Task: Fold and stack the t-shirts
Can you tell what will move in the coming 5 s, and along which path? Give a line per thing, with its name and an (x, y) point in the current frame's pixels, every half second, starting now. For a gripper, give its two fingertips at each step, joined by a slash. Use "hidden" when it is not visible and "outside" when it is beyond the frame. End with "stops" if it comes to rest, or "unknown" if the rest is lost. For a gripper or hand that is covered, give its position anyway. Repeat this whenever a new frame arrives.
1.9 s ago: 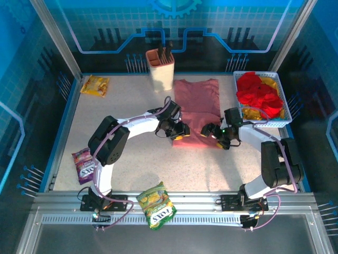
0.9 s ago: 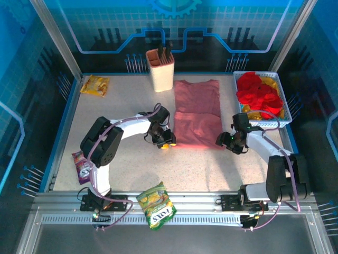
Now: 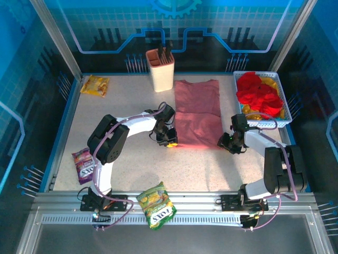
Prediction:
pink t-shirt: (198, 115) (198, 115) (196, 121) (194, 130) (193, 134) (192, 129) (193, 127) stops
robot's left gripper: (174, 146)/(176, 145) (175, 145)/(175, 145) (172, 146)/(172, 146) (167, 165)/(167, 165) (169, 156)/(170, 156) (168, 138)/(169, 138) (169, 124)/(169, 124) (169, 120)/(169, 120) (168, 115)/(169, 115) (161, 111)/(169, 107) (172, 113)/(179, 109)
robot's right gripper: (219, 146)/(225, 149) (217, 144)/(218, 144) (219, 146)/(219, 146) (220, 161)/(220, 161) (224, 152)/(224, 152) (221, 134)/(221, 134) (220, 123)/(220, 123) (217, 120)/(217, 120) (214, 115)/(214, 115) (206, 103)/(218, 111) (202, 114)/(213, 123)

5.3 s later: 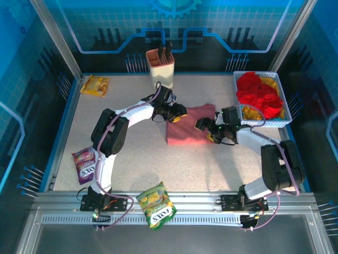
pink t-shirt: (192, 125) (190, 125) (189, 124) (189, 124) (190, 124) (191, 124) (192, 124) (192, 124) (192, 124) (190, 124) (172, 124)
robot's left gripper: (180, 118)/(186, 114) (168, 116)/(172, 111) (166, 109)/(171, 104) (178, 110)/(182, 105) (182, 121)/(186, 116) (176, 142)/(181, 138) (162, 138)/(167, 134) (161, 124)/(170, 121) (166, 128)/(175, 126) (172, 127)/(173, 127) (149, 123)/(149, 123)
robot's right gripper: (196, 127)/(207, 136) (195, 130)/(204, 138) (198, 118)/(208, 126) (194, 106)/(202, 115) (194, 109)/(202, 119) (194, 124)/(202, 134) (199, 125)/(207, 133) (199, 123)/(208, 131) (199, 126)/(208, 134) (199, 127)/(208, 135) (202, 125)/(211, 132)

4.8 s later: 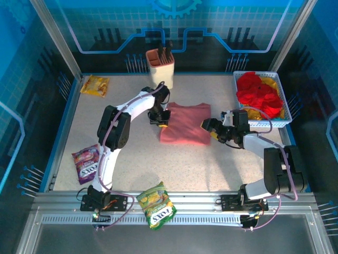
pink t-shirt: (186, 124) (151, 124) (126, 126) (117, 126) (108, 125) (102, 124) stops
robot's left gripper: (164, 126)/(165, 126) (130, 122)/(131, 122) (104, 123)/(105, 123) (90, 122)/(91, 122) (85, 123)/(86, 123) (76, 124)/(85, 125) (79, 111)/(98, 111) (104, 125)/(123, 124) (109, 120)/(127, 120) stops
robot's right gripper: (201, 126)/(210, 133) (202, 126)/(211, 133) (203, 129)/(211, 136) (202, 131)/(210, 138) (201, 132)/(209, 139) (201, 132)/(209, 140) (202, 131)/(212, 138) (221, 125)/(238, 128) (226, 134)/(245, 134) (224, 130)/(242, 129) (222, 121)/(241, 118)

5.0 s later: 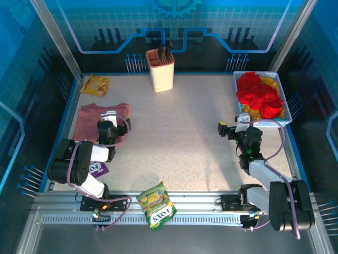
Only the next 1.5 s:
robot's right gripper: (222, 121)/(241, 118) (225, 128)/(244, 127) (220, 120)/(237, 118) (217, 118)/(235, 116)

